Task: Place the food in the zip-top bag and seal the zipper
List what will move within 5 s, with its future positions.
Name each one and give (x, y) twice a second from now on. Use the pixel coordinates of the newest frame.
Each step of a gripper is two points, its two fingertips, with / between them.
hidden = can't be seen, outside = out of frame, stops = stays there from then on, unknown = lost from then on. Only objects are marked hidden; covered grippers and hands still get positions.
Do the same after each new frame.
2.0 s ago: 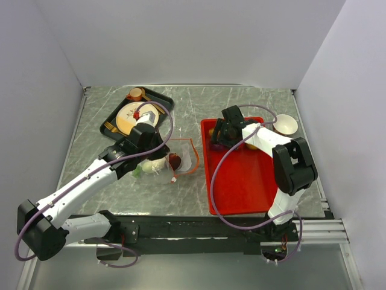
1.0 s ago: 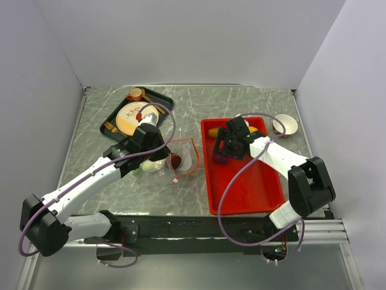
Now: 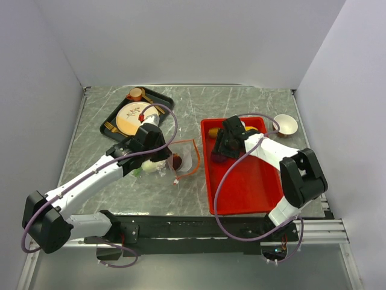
clear zip-top bag: (169, 161) (169, 160) (170, 159) (171, 159) (167, 156) (164, 155) (163, 155) (163, 148) (154, 152) (153, 158) (160, 160)
purple onion: (219, 155) (209, 143) (197, 147) (187, 150) (180, 151) (175, 154) (174, 156) (168, 149) (149, 164) (143, 178) (147, 178)
dark red apple: (176, 161) (176, 161) (176, 159) (179, 158) hidden hidden hidden hidden hidden (143, 160) hidden
robot's left gripper: (171, 153)/(171, 153) (172, 152)/(172, 152) (177, 148)/(177, 148) (177, 146)/(177, 146) (171, 142)/(171, 142) (160, 141)/(160, 141) (162, 142)/(162, 142) (160, 143)/(160, 143) (130, 137)/(130, 137) (144, 144)/(144, 144) (156, 147)/(156, 147)
robot's right gripper: (214, 152)/(227, 156) (206, 139)/(218, 143) (194, 146)/(207, 148) (181, 146)/(194, 147) (185, 140)/(203, 140) (205, 135)/(222, 138) (190, 153)/(200, 155) (187, 153)/(187, 153) (166, 133)/(166, 133) (173, 152)/(175, 152) (185, 156)/(192, 156)

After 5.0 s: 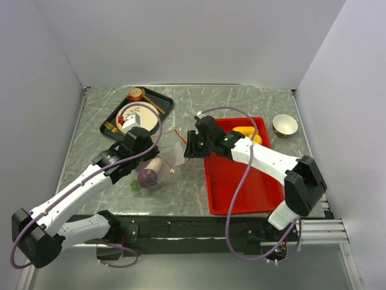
clear zip-top bag: (160, 160) (164, 160) (165, 160) (165, 160) (166, 160) (168, 159) stops
purple onion: (147, 178) (150, 178) (151, 178) (152, 178) (152, 178) (155, 176) (157, 175) stops
red tomato: hidden (234, 141) (234, 141) (234, 141) (230, 140) (202, 138) (185, 148) (176, 155) (172, 158) stops
white radish with green leaves: (149, 171) (151, 171) (152, 171) (153, 171) (153, 171) (155, 170) stops
robot's left gripper: (157, 147)/(157, 147) (164, 147)/(164, 147) (169, 150)/(169, 150) (168, 151)/(168, 151) (169, 152)/(169, 152) (171, 148)/(171, 148) stops
robot's right gripper: (185, 155)/(193, 155) (220, 138)/(239, 144) (230, 137)/(249, 142) (227, 139)/(242, 143) (225, 140)/(239, 145) (198, 136)/(212, 137) (180, 149)/(194, 147) (181, 143)/(200, 141) (229, 132)/(248, 138) (243, 138)/(261, 146) (248, 136)/(265, 144)

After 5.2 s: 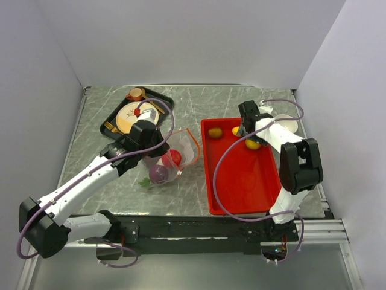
round yellow-green citrus: (253, 143) (252, 143) (251, 142) (251, 143) (250, 143) (235, 143) (216, 136) (196, 147) (189, 154) (186, 160) (185, 160)
dark red apple: (151, 159) (151, 159) (151, 159) (151, 159) (151, 159) (152, 159) (153, 159) (153, 159) (158, 155) (163, 150) (163, 150)
robot's right gripper: (247, 136)/(264, 143) (246, 141)/(260, 146) (244, 141)/(261, 148) (245, 138)/(262, 145) (244, 140)/(258, 145) (233, 143)/(247, 148) (212, 136)/(226, 139) (190, 147)/(204, 147) (178, 148)/(196, 145) (199, 128)/(220, 130) (217, 130)/(235, 135)

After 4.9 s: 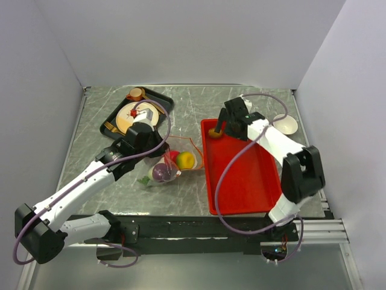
small brown kiwi: (215, 132) (215, 132) (215, 132) (217, 135) (223, 130) (195, 143) (180, 142) (172, 156) (159, 157) stops
robot's right gripper: (219, 132)/(237, 137) (212, 130)/(229, 136) (210, 131)/(227, 137) (214, 134)/(225, 138) (218, 131)/(230, 135) (192, 142)/(204, 143) (177, 142)/(189, 141) (169, 151)/(186, 148) (199, 123)/(220, 126) (241, 125)/(258, 136) (241, 125)/(256, 135)

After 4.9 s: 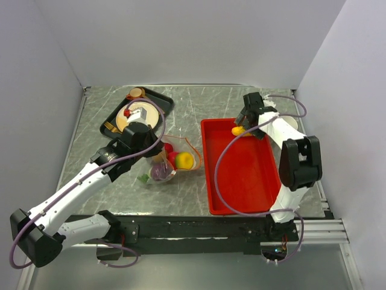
long yellow vegetable: (245, 131) (244, 132) (234, 142) (228, 149) (228, 149) (228, 149) (228, 144) (219, 145) (201, 155) (186, 160) (180, 155)
robot's right gripper: (241, 126)/(257, 136) (239, 128)/(254, 137) (237, 140)/(246, 145) (223, 147)/(237, 150) (221, 149)/(234, 153) (222, 153)/(233, 155) (225, 153)/(233, 155) (215, 145)/(223, 146) (196, 162)/(203, 159) (187, 169)/(195, 165) (181, 161)/(188, 157)

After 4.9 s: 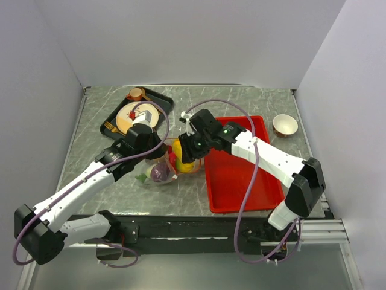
clear zip-top bag: (169, 161) (170, 162) (171, 162) (171, 162) (170, 161) (166, 157) (154, 155) (152, 160) (159, 164) (161, 162) (162, 160)
purple onion: (159, 173) (159, 174) (159, 175) (160, 175) (160, 175) (157, 172) (146, 170) (144, 174) (151, 176) (153, 176) hidden
round yellow-green citrus: (185, 163) (186, 164) (186, 164) (186, 164) (185, 164) (179, 159) (166, 156) (165, 160) (173, 160) (174, 158) (176, 155)
small brown kiwi: (159, 156) (158, 158) (158, 159) (159, 160) (159, 160) (155, 157) (151, 155) hidden (146, 163) (147, 163) hidden
long yellow vegetable: (182, 155) (174, 154) (170, 160) (169, 167) (169, 167) (163, 164) (150, 163) (150, 168) (160, 171) (162, 169) (163, 166)
white radish with green leaves: (153, 170) (154, 171) (155, 172) (156, 173) (156, 172) (154, 169) (143, 167) (139, 170) (144, 172) (145, 173) hidden
dark red apple: (167, 151) hidden hidden (169, 152) (169, 151) (166, 147) (156, 145) (149, 146) hidden (159, 152) (158, 149)
robot's left gripper: (167, 148)/(167, 148) (166, 147)/(166, 147) (165, 145)/(165, 145) (164, 145)/(164, 145) (164, 145)/(164, 145) (163, 143)/(163, 143) (138, 135)/(138, 135) (159, 154)/(159, 154) (157, 151)/(171, 147) (151, 162)/(164, 159) (161, 175)/(174, 173)
robot's right gripper: (183, 161)/(191, 157) (176, 163)/(184, 158) (170, 155)/(187, 148) (188, 146)/(206, 142) (195, 158)/(199, 157) (181, 145)/(181, 145) (164, 138)/(164, 138) (174, 150)/(174, 150) (176, 146)/(176, 146) (181, 142)/(181, 142) (183, 138)/(183, 138)

